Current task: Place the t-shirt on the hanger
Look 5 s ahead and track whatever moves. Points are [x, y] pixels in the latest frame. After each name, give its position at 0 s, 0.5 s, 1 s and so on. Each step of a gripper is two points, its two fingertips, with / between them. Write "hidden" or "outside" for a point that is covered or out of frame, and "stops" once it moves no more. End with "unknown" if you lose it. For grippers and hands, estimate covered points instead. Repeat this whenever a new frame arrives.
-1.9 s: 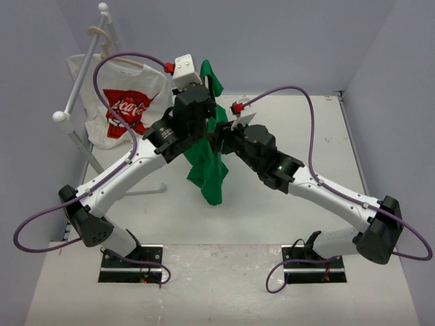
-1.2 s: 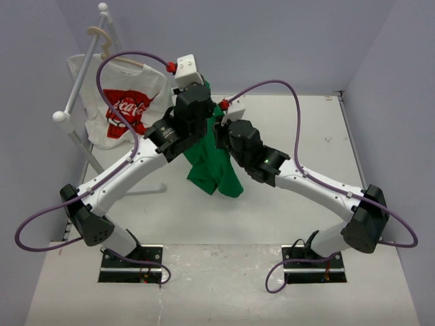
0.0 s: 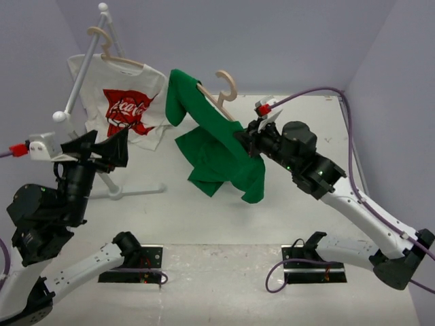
green t-shirt: [217, 141] [190, 139] [164, 137] [143, 138] [138, 140] [156, 142] [172, 148] [187, 159] [202, 169] stops
wooden hanger: [219, 104] [186, 95] [154, 88] [129, 90] [123, 94] [146, 101] [167, 111] [186, 125] [205, 140] [205, 140] [202, 137]
robot's left gripper: [99, 129]/[128, 128] [124, 164]/[149, 171] [154, 177]/[170, 203] [158, 180]/[173, 209] [159, 180]/[174, 209] [135, 151]/[160, 164] [158, 110]/[182, 125] [196, 125]/[206, 144] [206, 128]/[209, 147] [214, 139]/[214, 139] [210, 135]/[210, 135]
robot's right gripper: [235, 133]/[236, 132] [210, 106]/[210, 105] [182, 118]/[183, 117] [152, 117]/[153, 116] [138, 118]/[139, 117] [152, 129]/[152, 128] [209, 127]/[210, 126] [229, 143]/[229, 142] [233, 151]/[233, 150] [233, 153]/[233, 152] [237, 164]/[234, 138]

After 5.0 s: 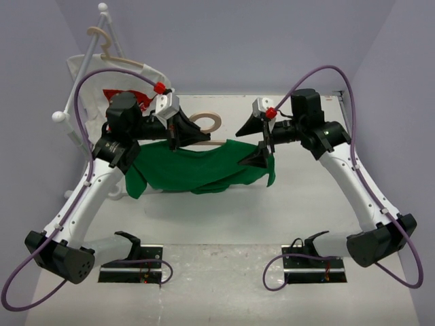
green t-shirt: [198, 167] [197, 166] [197, 166] [196, 164] [197, 154] [163, 146] [136, 145] [133, 143] stops
wooden hanger: [202, 137] [198, 136] [198, 135] [196, 133] [194, 114] [142, 100] [99, 98] [95, 94] [95, 93] [90, 99] [91, 99]
robot's left gripper: [210, 136]/[210, 136] [206, 135]/[206, 135] [206, 133]/[206, 133] [205, 129]/[205, 132] [167, 85]/[190, 97] [99, 118]/[131, 126] [93, 146]/[123, 169] [90, 150]/[119, 171] [94, 149]/[122, 170] [99, 149]/[127, 168] [100, 150]/[128, 169]
robot's right gripper: [238, 162]/[237, 136] [246, 153]/[245, 145] [246, 162]/[245, 139] [245, 151]/[245, 150] [239, 139]/[239, 138] [187, 121]/[188, 120] [147, 119]/[148, 118] [142, 118]/[143, 117] [141, 118]/[142, 118] [137, 122]/[138, 121] [141, 133]/[152, 116]

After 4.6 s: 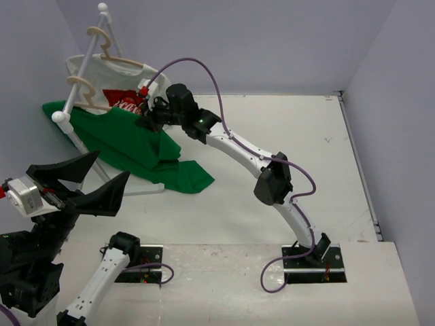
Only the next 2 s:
robot's left gripper: [99, 149]/[127, 168] [101, 150]/[129, 169] [109, 166]/[138, 173] [69, 181]/[100, 172] [66, 185]/[97, 176]
robot's right gripper: [136, 124]/[137, 123] [148, 134]/[159, 118] [223, 127]/[244, 113] [306, 174]/[332, 170] [324, 181]/[350, 182]

